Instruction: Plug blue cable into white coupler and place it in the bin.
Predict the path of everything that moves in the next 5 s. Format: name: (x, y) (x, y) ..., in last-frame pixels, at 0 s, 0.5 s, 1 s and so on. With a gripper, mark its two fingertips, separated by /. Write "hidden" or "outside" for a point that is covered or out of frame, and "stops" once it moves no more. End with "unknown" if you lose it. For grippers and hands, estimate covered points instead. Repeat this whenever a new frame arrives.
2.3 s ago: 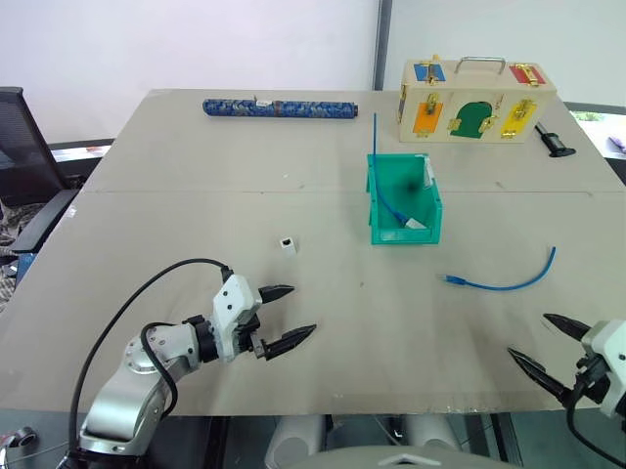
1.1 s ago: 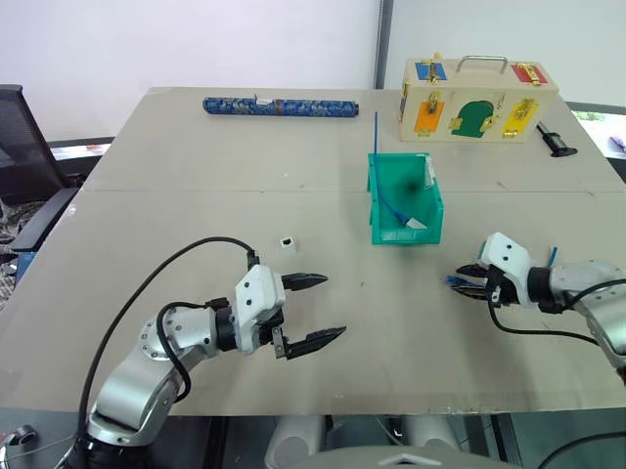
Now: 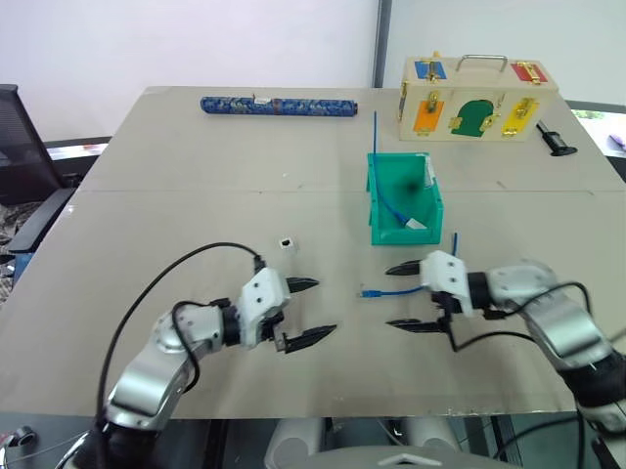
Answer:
blue network cable: (419, 285) (417, 284) (417, 280) (426, 265) (441, 244) (450, 231) (456, 229) (458, 227) (455, 228) (451, 232) (450, 236)
left gripper: (319, 282)/(337, 325) (343, 273)/(355, 315) (358, 281)/(363, 299) (369, 273)/(370, 280) (378, 251)/(380, 259) (384, 237)/(386, 248) (383, 238)/(385, 249) (382, 240)/(384, 251) (294, 226)/(307, 243) (277, 231)/(290, 250) (283, 243)/(292, 256)
right gripper: (385, 273)/(385, 322) (460, 291)/(438, 338) (480, 304)/(450, 348) (459, 287)/(435, 320) (420, 252)/(409, 268) (391, 234)/(388, 238) (389, 235)/(386, 240) (392, 237)/(389, 242) (392, 237)/(389, 242) (390, 243)/(387, 247) (390, 247)/(387, 251)

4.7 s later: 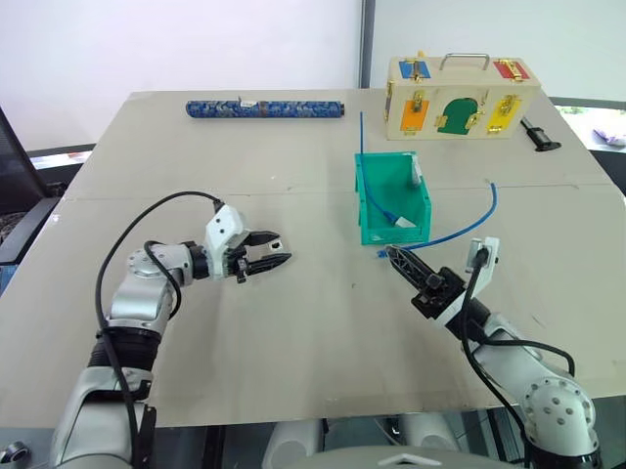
blue network cable: (449, 234) (451, 237) (481, 203) (429, 183) (379, 191) (354, 197) (354, 206) (350, 205) (344, 204) (335, 206) (306, 110)
white coupler: (276, 247) (279, 250) (345, 263) (368, 269) (369, 270) (369, 271) (370, 271) (372, 271) (371, 271) (370, 273) (363, 193)
left gripper: (280, 235)/(291, 255) (286, 248)/(292, 256) (353, 262)/(359, 273) (374, 269)/(379, 278) (375, 270)/(379, 279) (375, 270)/(379, 279) (376, 271)/(381, 280) (378, 271)/(382, 280) (377, 271)/(381, 280) (376, 272)/(380, 281) (371, 193)/(377, 197)
right gripper: (388, 245)/(385, 249) (391, 248)/(388, 252) (410, 236)/(407, 241) (387, 249)/(383, 257) (372, 252)/(371, 261) (367, 258)/(367, 267) (370, 261)/(371, 269) (372, 261)/(373, 269) (366, 261)/(368, 270) (367, 219)/(360, 252) (475, 239)/(438, 281)

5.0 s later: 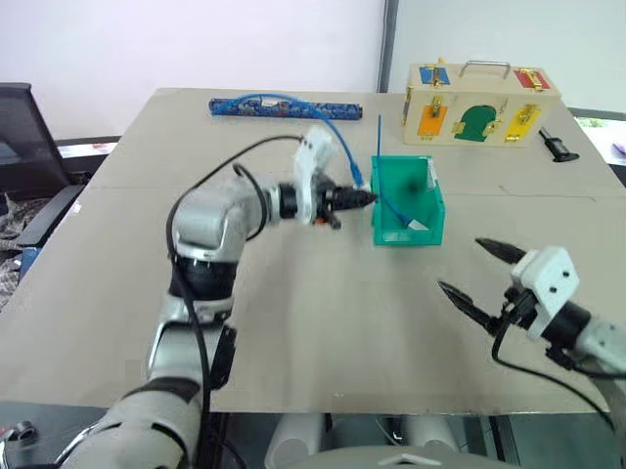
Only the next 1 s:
blue network cable: (306, 110) (380, 144) (381, 155)
white coupler: (363, 193) (414, 204) (412, 209)
left gripper: (371, 193)/(377, 197) (424, 168)/(429, 173) (329, 186)/(352, 204)
right gripper: (475, 239)/(438, 281) (511, 245)/(461, 278) (516, 239)/(468, 271)

